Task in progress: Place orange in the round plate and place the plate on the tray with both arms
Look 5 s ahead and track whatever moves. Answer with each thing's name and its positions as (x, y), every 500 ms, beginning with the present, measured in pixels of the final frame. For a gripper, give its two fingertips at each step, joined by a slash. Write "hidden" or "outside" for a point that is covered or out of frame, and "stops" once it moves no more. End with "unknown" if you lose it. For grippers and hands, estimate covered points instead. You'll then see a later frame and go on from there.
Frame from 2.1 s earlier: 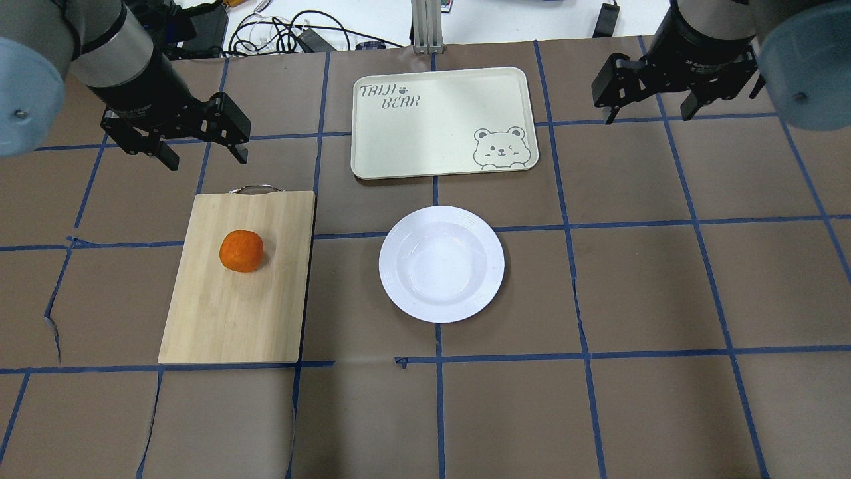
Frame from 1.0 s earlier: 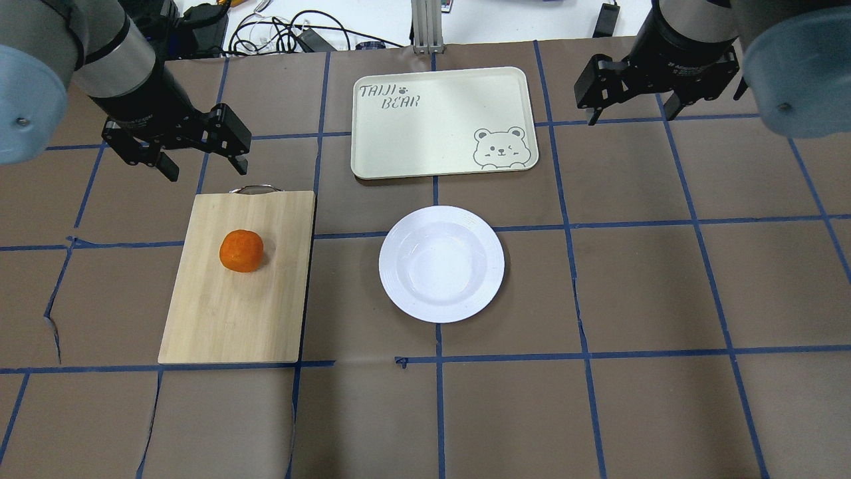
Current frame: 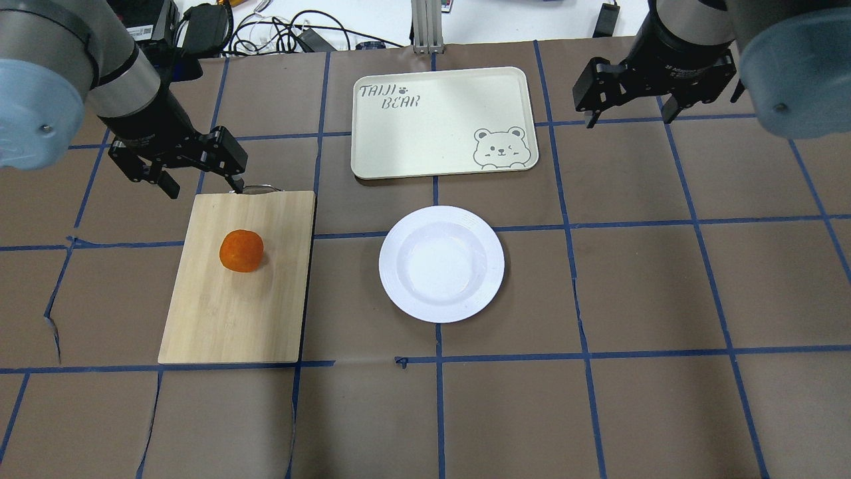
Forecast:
orange: (242, 250) (242, 250) (242, 250) (241, 248) (239, 235) (253, 195) (386, 207) (421, 250) (434, 261) (431, 253) (427, 260)
robot's left gripper: (178, 194)/(238, 189) (189, 214)/(239, 214) (214, 236)/(259, 239) (225, 243)/(267, 246) (230, 230)/(263, 232) (274, 179)/(311, 175) (370, 208)/(407, 197) (404, 251)/(440, 241) (414, 256)/(452, 247) (395, 231)/(445, 222) (322, 188)/(375, 179)
robot's right gripper: (591, 121)/(662, 118) (591, 123)/(661, 120) (591, 124)/(661, 121) (591, 124)/(661, 121) (591, 125)/(662, 121) (592, 125)/(663, 121) (595, 125)/(666, 121) (595, 124)/(666, 119) (592, 130)/(663, 125) (589, 132)/(658, 128) (541, 176)/(598, 184)

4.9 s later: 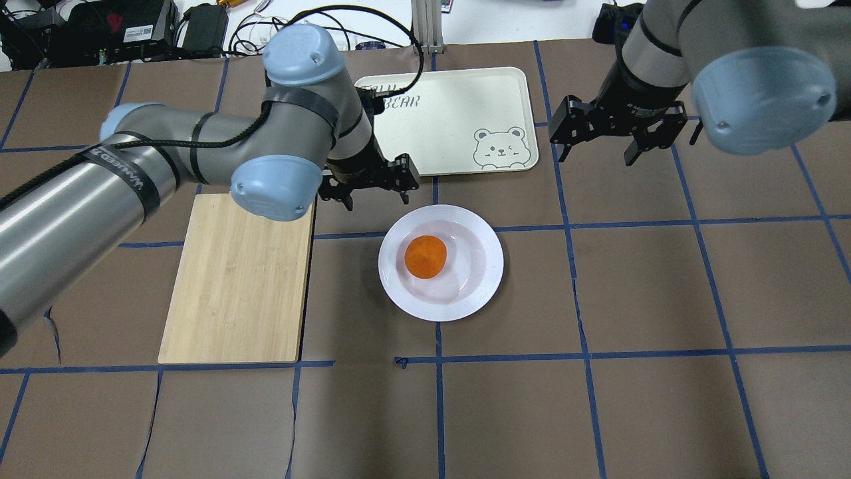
orange: (425, 257) (430, 272) (426, 270) (428, 271) (429, 271) (429, 271) (428, 270) (424, 267) (414, 247) (430, 209) (406, 164)
white round plate: (441, 263) (441, 263) (441, 263) (441, 263) (441, 263) (441, 263) (441, 262) (441, 260) (438, 251) (435, 234) (430, 172)
robot's left gripper: (338, 197)/(390, 190) (251, 154)/(308, 139) (179, 161)/(243, 148) (181, 159)/(247, 149) (179, 160)/(246, 150) (178, 165)/(245, 155) stops
robot's right gripper: (553, 164)/(613, 170) (497, 233)/(544, 247) (476, 248)/(517, 266) (459, 253)/(500, 274) (461, 257)/(501, 278) (461, 266)/(498, 285) (464, 271)/(493, 287) (474, 275)/(481, 279) (472, 264)/(476, 266) (468, 246)/(471, 248) (463, 169)/(466, 171)

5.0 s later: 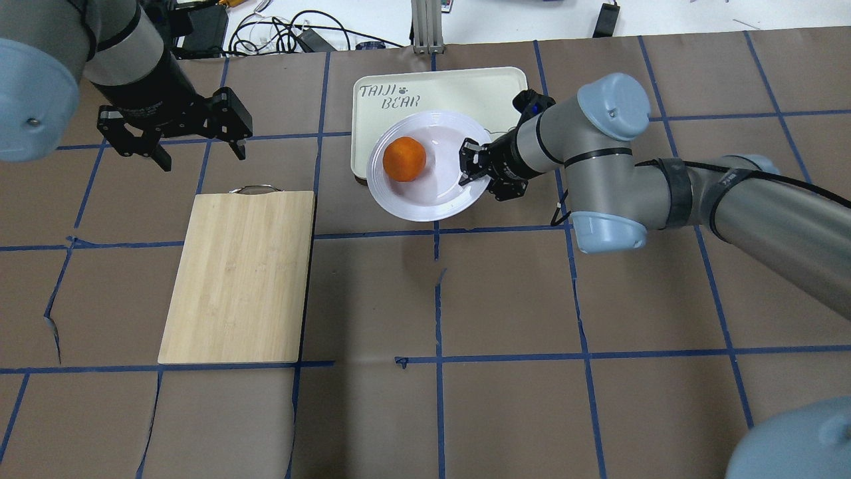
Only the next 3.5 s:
orange: (404, 160) (410, 125) (411, 109) (410, 108) (418, 119) stops
white round plate: (429, 166) (428, 120) (427, 106) stops
robot's right gripper: (462, 163)/(465, 165) (455, 115)/(457, 118) (454, 112)/(456, 114) (455, 131)/(458, 134) (465, 99)/(490, 123) (529, 80)/(581, 95) (584, 116)/(655, 117) (592, 131)/(665, 127)

